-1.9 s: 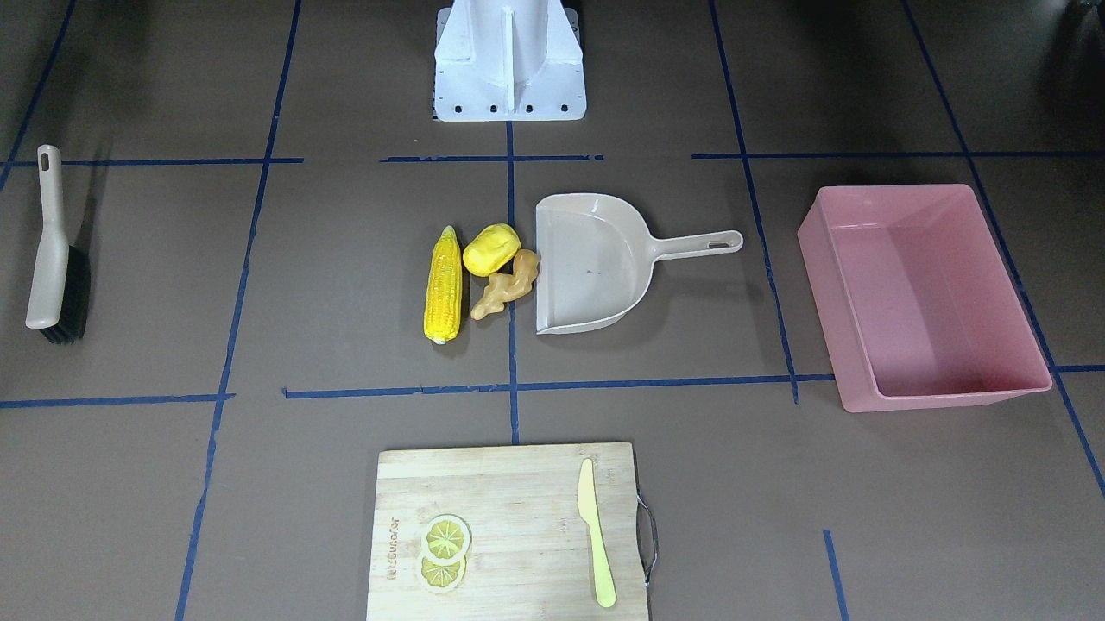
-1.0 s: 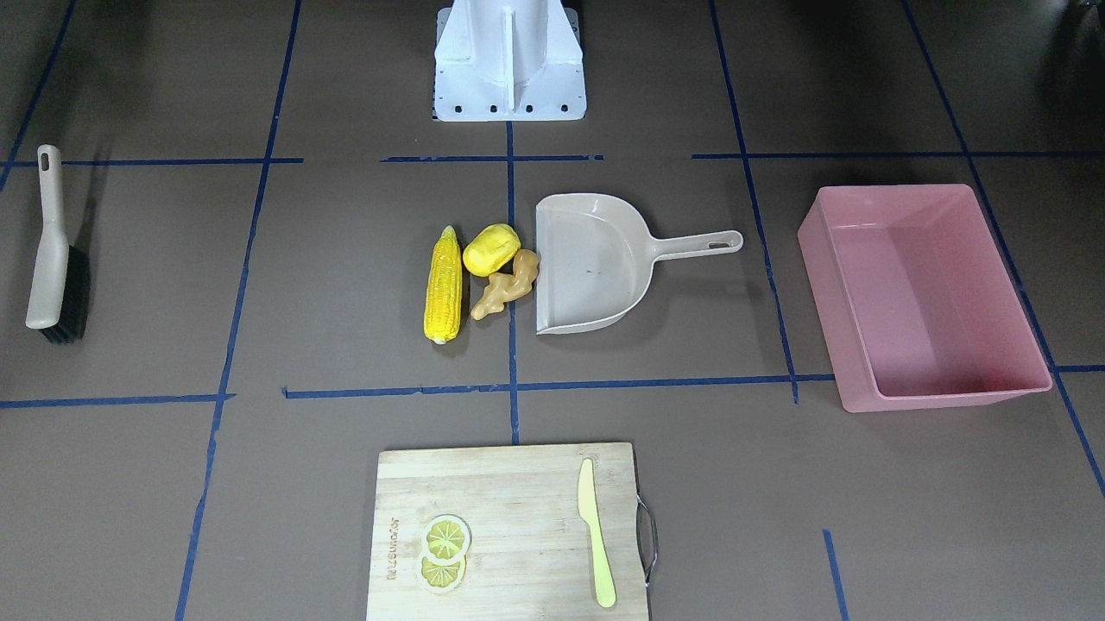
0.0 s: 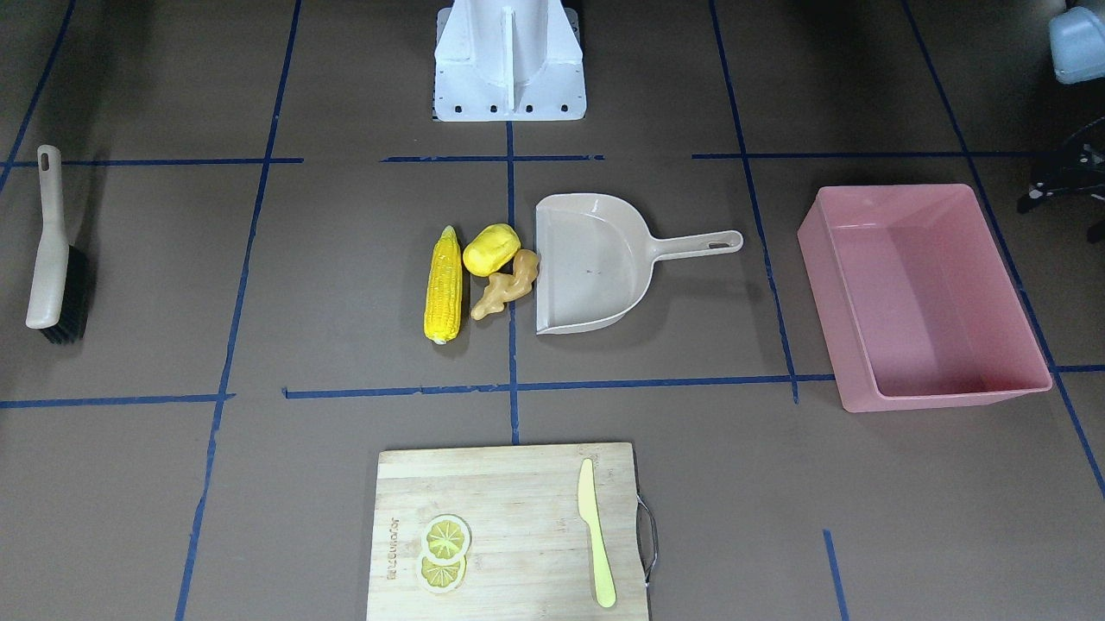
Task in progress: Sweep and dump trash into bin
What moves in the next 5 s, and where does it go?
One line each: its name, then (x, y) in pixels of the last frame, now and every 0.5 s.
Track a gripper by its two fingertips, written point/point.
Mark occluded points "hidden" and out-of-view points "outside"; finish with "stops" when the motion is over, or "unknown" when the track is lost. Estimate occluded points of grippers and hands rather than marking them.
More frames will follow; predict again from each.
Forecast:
white brush with black bristles: (55, 259) (55, 259) (55, 259) (55, 259) (61, 259) (78, 260) (95, 260) (143, 259) (196, 257) (225, 261) (252, 266)
robot's left gripper: (1100, 234)/(1035, 209) (940, 275)/(881, 229) (850, 286)/(799, 236) (810, 283)/(764, 232) (802, 285)/(757, 233) (801, 288)/(756, 237) (786, 287)/(751, 232) (732, 274)/(714, 219) (698, 270)/(686, 218) (690, 280)/(679, 229) (694, 281)/(684, 236)
robot's right gripper: outside (9, 197)/outside (52, 183)/outside (79, 187)/(20, 196) (82, 192)/(34, 200) (73, 197)/(55, 200) (97, 195)/(80, 199) (174, 195)/(157, 199) (207, 190)/(191, 195) (245, 193)/(229, 197) (274, 201)/(258, 204)

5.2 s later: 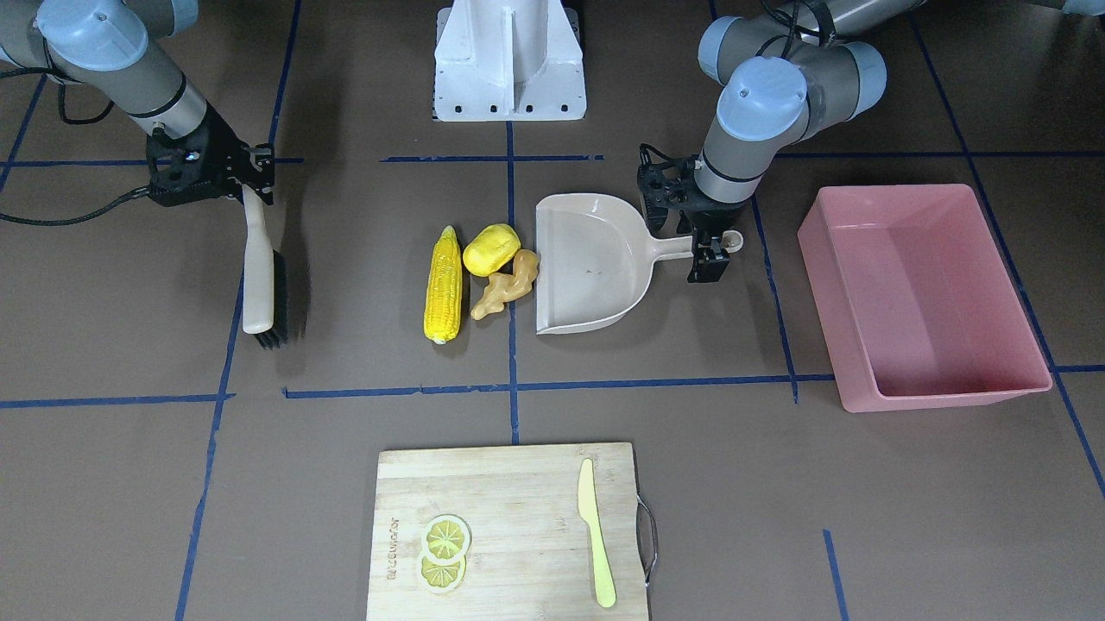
white brush with black bristles: (261, 267) (294, 263) (325, 256) (353, 244) (379, 233) (389, 236) (399, 239) (411, 245) (426, 249) (450, 246) (465, 243)
white dustpan: (604, 262) (609, 273) (611, 279) (606, 277) (600, 276) (590, 276) (580, 276) (570, 278) (559, 280) (538, 285) (523, 289)
yellow corn cob: (444, 286) (444, 286) (444, 286) (444, 286) (444, 286) (444, 286) (444, 286) (447, 287) (455, 290) (475, 300) (490, 307)
yellow lemon-like piece: (490, 248) (490, 248) (490, 248) (490, 248) (490, 248) (489, 247) (487, 245) (485, 244) (488, 246) (510, 258) (527, 268)
ginger root: (506, 285) (504, 288) (502, 290) (501, 290) (500, 290) (497, 292) (494, 293) (494, 293) (498, 296) (519, 307) (536, 316)
robot's left gripper: (695, 279)/(686, 240) (698, 274)/(693, 256) (703, 278)/(698, 261) (694, 276)/(690, 259) (686, 274)/(682, 257) (674, 275)/(670, 258) (668, 276)/(664, 259) (662, 277)/(658, 260) (644, 278)/(640, 261) (620, 282)/(616, 265) (611, 285)/(607, 268)
robot's right gripper: (284, 199)/(268, 203) (312, 194)/(296, 198) (331, 188)/(315, 192) (362, 172)/(346, 175) (399, 154)/(383, 157) (416, 152)/(400, 155) (415, 166)/(399, 167) (427, 178)/(411, 178) (446, 180)/(430, 181) (470, 176)/(454, 177) (486, 169)/(470, 171)

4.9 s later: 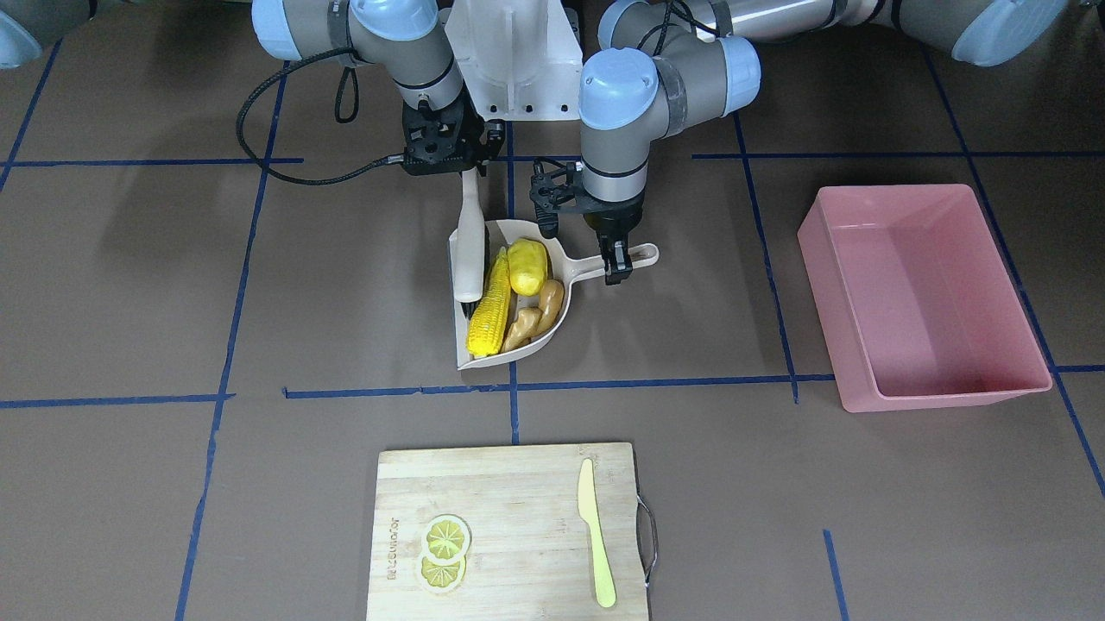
white brush with black bristles: (468, 243) (458, 241) (409, 236) (346, 252) (287, 274) (243, 291) (241, 294) (240, 297) stops
white dustpan: (523, 288) (524, 291) (524, 295) (622, 296) (750, 295) (865, 291) (943, 278) (1013, 268) (1058, 262) (1003, 271) (949, 280)
yellow corn cob: (490, 307) (490, 308) (495, 313) (598, 310) (729, 304) (846, 296) (910, 284) (884, 279) (863, 274) hidden hidden
yellow lemon-like piece: (527, 267) (528, 269) (528, 269) (621, 264) (742, 257) (851, 249) (918, 237) (938, 231) (955, 226) hidden hidden
ginger root: (535, 316) (536, 317) (542, 320) (647, 321) (780, 321) (900, 317) (969, 302) (963, 281) (958, 264) hidden hidden
robot's left gripper: (612, 285)/(609, 268) (613, 288)/(609, 271) (619, 285)/(612, 268) (667, 292)/(657, 272) (813, 280)/(797, 261) (990, 255)/(969, 236) outside/(1103, 212) outside outside outside outside
robot's right gripper: (485, 171)/(469, 172) (469, 166)/(453, 167) (421, 154)/(404, 155) (343, 171)/(325, 171) (282, 200)/(262, 200) (274, 211)/(255, 211) (272, 215)/(253, 215) stops

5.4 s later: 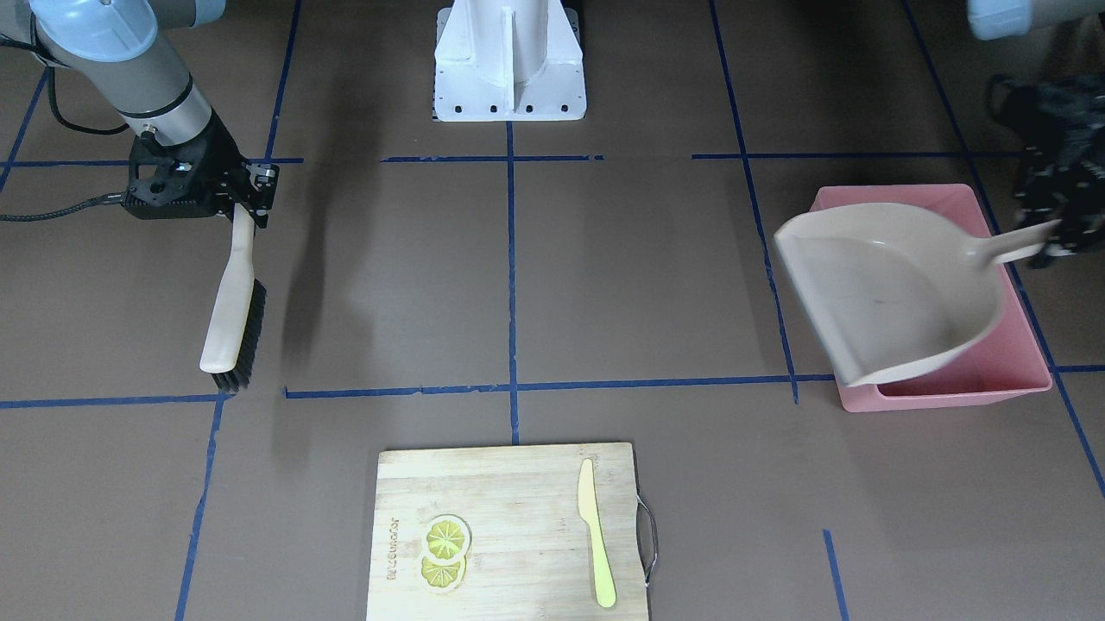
white brush with black bristles: (233, 302) (230, 305) (226, 309) (213, 308) (191, 304) (146, 293) (98, 281) (78, 276) stops
white dustpan: (901, 288) (785, 277) (669, 266) (607, 262) (602, 265) (604, 270) (608, 276) stops
robot's left gripper: (989, 270)/(974, 250) (798, 268)/(793, 248) (710, 267)/(707, 248) (692, 264)/(690, 246) (689, 265)/(686, 247) (693, 270)/(690, 252) (702, 285)/(695, 250) (707, 291)/(697, 243) (722, 300)/(709, 251) (731, 307)/(717, 259) (790, 315)/(763, 266)
robot's right gripper: (262, 225)/(243, 226) (257, 228)/(238, 229) (254, 232)/(235, 233) (253, 234)/(234, 235) (231, 229)/(212, 230) (152, 208)/(134, 209) (118, 200)/(100, 200) (112, 202)/(94, 202) (109, 205)/(91, 205) (108, 207)/(90, 207) (109, 205)/(46, 204)

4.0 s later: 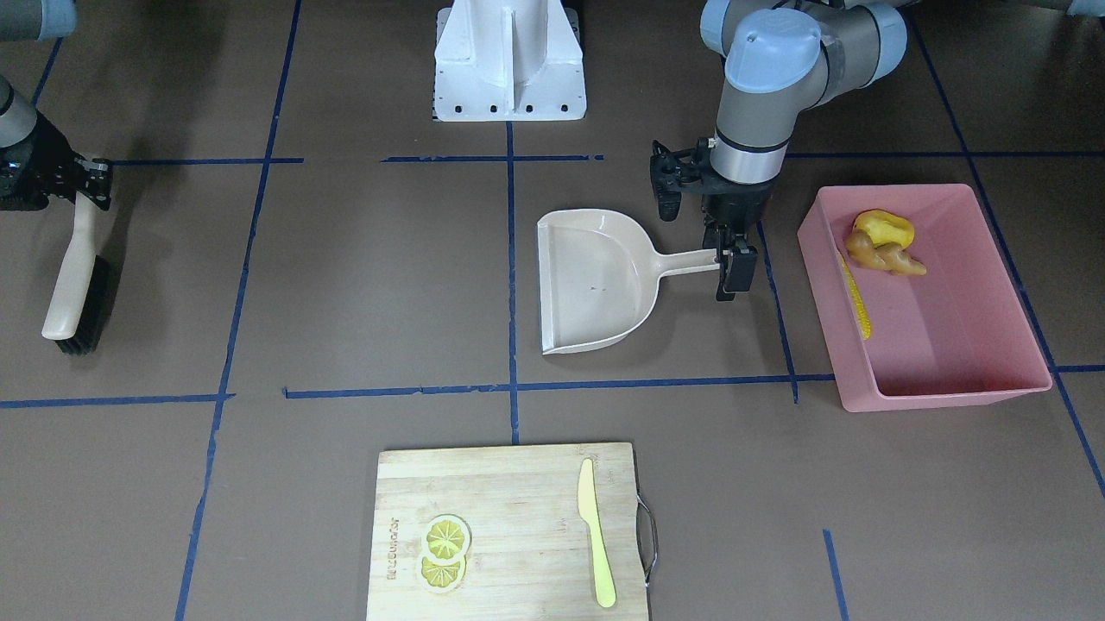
robot's left gripper: (723, 300)/(710, 252) (731, 307)/(718, 259) (805, 316)/(775, 267) (1042, 327)/(969, 278) outside/(1080, 269) outside outside outside outside outside outside
robot's right gripper: (109, 205)/(91, 205) (109, 207)/(90, 207) (103, 206)/(39, 204) outside outside outside outside outside outside outside outside

